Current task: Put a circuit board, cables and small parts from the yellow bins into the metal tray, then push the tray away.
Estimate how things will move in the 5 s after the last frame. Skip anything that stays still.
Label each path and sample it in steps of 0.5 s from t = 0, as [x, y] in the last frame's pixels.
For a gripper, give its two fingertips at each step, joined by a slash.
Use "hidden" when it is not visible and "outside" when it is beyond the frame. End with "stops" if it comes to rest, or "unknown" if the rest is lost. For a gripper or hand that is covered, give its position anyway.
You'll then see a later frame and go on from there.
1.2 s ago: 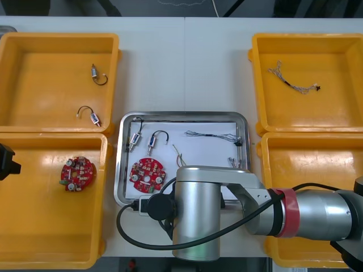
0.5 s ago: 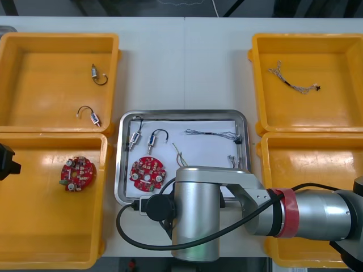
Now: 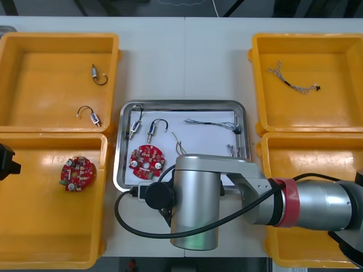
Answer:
metal tray: [182, 147] [182, 128] [183, 114] [185, 101] [185, 90] [187, 78] [186, 66] [187, 61] stops
round red circuit board: [147, 162] [147, 143] [150, 127] [153, 111] [152, 102] [155, 91] [155, 79] [157, 75] stops
small silver solenoid with wire: [136, 124] [137, 107] [140, 93] [144, 79] [142, 71] [145, 60] [146, 49] [147, 44] stops
small silver solenoid with wire: [155, 129] [155, 112] [159, 98] [162, 84] [159, 75] [162, 65] [163, 53] [164, 49] stops
gray cable bundle: [214, 125] [213, 108] [215, 96] [217, 84] [214, 73] [216, 62] [215, 52] [215, 47] stops
multicolored wire harness: [206, 155] [206, 135] [207, 122] [209, 108] [207, 97] [209, 84] [208, 74] [209, 69] [210, 68] hidden hidden
robot's right gripper: [183, 193]/[183, 187] [184, 170]/[184, 165] [187, 150]/[187, 145] [187, 137]/[187, 132] [186, 126]/[186, 122] [189, 114]/[189, 110] [187, 103]/[187, 99] [189, 98]/[189, 94] [193, 101]/[195, 84] [191, 113]/[196, 94] [203, 115]/[215, 96]

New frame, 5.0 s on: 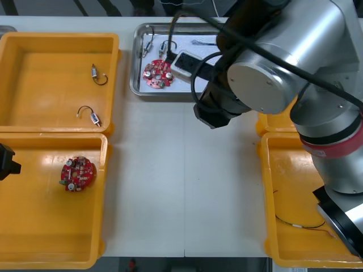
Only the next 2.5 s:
robot's right gripper: [203, 115]/[215, 96] [255, 122]/[274, 113] [307, 139]/[328, 136] [332, 162]/[354, 161] [338, 165]/[361, 166] [338, 166]/[360, 167]

